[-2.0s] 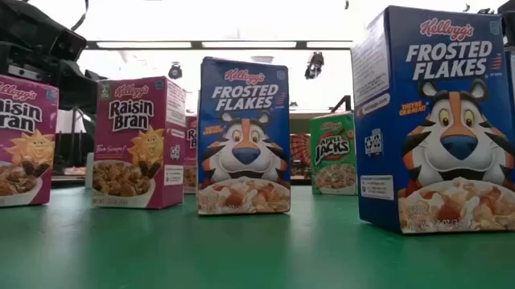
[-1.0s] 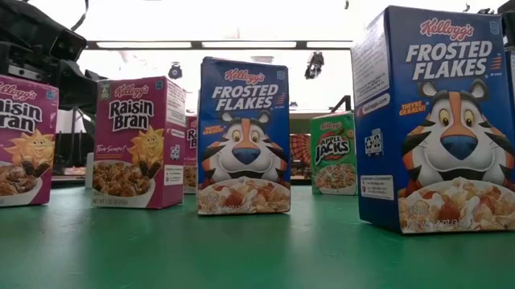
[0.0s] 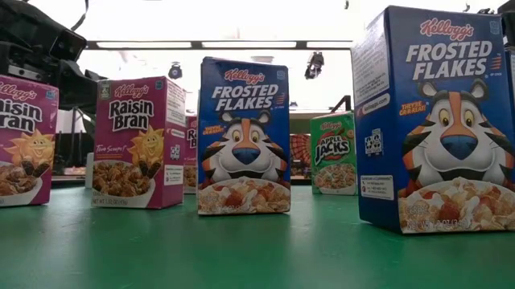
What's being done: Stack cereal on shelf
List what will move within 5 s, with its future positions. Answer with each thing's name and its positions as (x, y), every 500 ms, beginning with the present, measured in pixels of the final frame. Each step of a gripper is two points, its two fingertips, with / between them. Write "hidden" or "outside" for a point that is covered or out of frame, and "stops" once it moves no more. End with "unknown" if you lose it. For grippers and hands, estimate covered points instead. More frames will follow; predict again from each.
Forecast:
purple Raisin Bran box: (139, 143) (139, 143) (139, 143) (139, 143) (139, 143) (139, 143) (139, 143) (139, 143) (138, 142) (140, 128) (143, 105)
robot's left gripper: (122, 99)/(122, 99) (126, 86)/(126, 86) outside outside outside (144, 5)/(144, 5) (139, 27)/(139, 26) (166, 63)/(147, 45) (163, 94)/(139, 77) (152, 107)/(132, 94) (155, 77)/(139, 64)
robot's right gripper: (403, 89)/(402, 90) (403, 88)/(402, 89) (394, 43)/(393, 45) (390, 19)/(389, 21) outside outside outside outside outside stops

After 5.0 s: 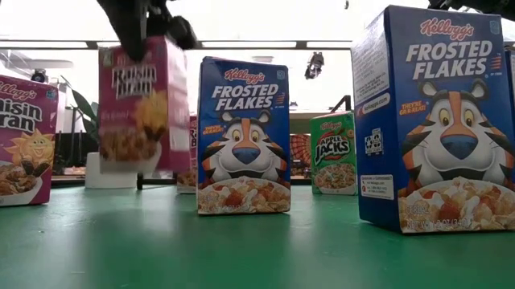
purple Raisin Bran box: (143, 105) (186, 74) (217, 54) (206, 80) (203, 95) stops
robot's left gripper: (155, 77)/(139, 64) (187, 12)/outside (208, 45)/(208, 42) (192, 72)/(193, 70) (202, 88)/(201, 85) (207, 88)/(207, 84) (215, 59)/(215, 54) (204, 91)/(204, 91) (195, 107)/(195, 107) (195, 108)/(195, 108) (208, 108)/(208, 108)

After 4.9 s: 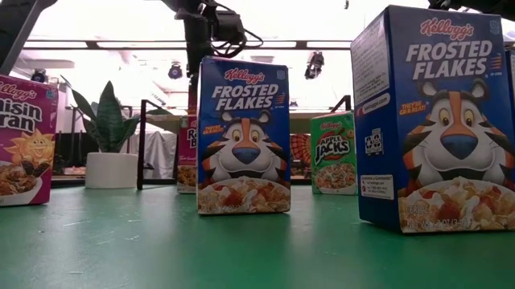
green Apple Jacks box: (336, 153) (336, 153) (336, 153) (336, 153) (336, 153) (336, 153) (336, 153) (336, 153) (336, 153) (338, 153) (304, 98)
robot's left gripper: (206, 109)/(206, 109) (209, 108)/(209, 108) (228, 59)/(228, 59) outside (179, 3)/(179, 3) (169, 22)/(169, 22) stops
robot's right gripper: outside outside outside outside (343, 0)/(342, 2) (326, 48)/(326, 50) (343, 63)/(344, 65) (328, 94)/(338, 100) (331, 123)/(344, 124) (335, 126)/(343, 126) (305, 76)/(312, 82)

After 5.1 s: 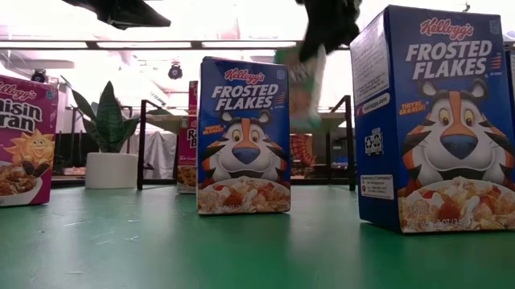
robot's right gripper: (295, 56)/(301, 63) (268, 32)/(273, 37) (257, 75)/(261, 76) (245, 86)/(251, 87) (244, 58)/(253, 63) (225, 62)/(226, 63) (238, 106)/(238, 106) (246, 103)/(246, 103) (251, 106)/(251, 106) (245, 104)/(245, 104) (243, 102)/(243, 102)

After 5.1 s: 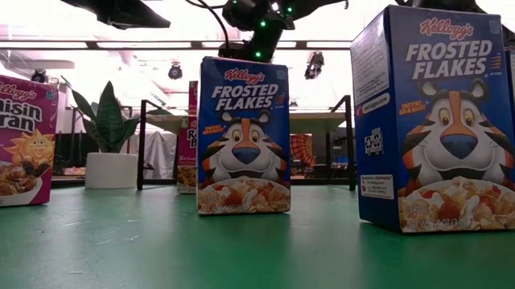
blue Frosted Flakes box: (244, 136) (244, 136) (244, 136) (244, 136) (244, 136) (244, 136) (244, 136) (244, 136) (243, 136) (243, 117) (258, 34)
robot's left gripper: (170, 24)/(170, 24) (170, 24)/(170, 24) (169, 24)/(169, 24) (171, 28)/(171, 28) (178, 10)/(178, 10) outside (213, 9)/outside (219, 76)/(216, 53) (230, 97)/(230, 73) (230, 88)/(228, 72) (246, 5)/outside
robot's right gripper: (243, 102)/(243, 102) (243, 86)/(244, 86) (252, 45)/(252, 45) (268, 31)/(268, 31) (289, 18)/(289, 18) outside outside outside outside outside outside

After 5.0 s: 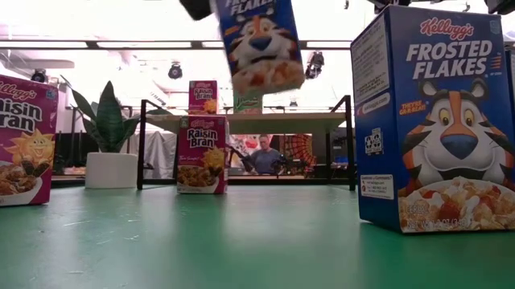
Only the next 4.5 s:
blue Frosted Flakes box: (257, 33) (276, 53) (277, 67) (277, 80) (277, 91) stops
robot's left gripper: (244, 7)/outside (267, 31)/(271, 27) (265, 64)/(270, 61) (274, 72)/(280, 68) (275, 69)/(283, 65) (271, 72)/(279, 67) (264, 53)/(272, 46) (263, 28)/(270, 21) (277, 45)/(283, 38) (275, 64)/(280, 60)

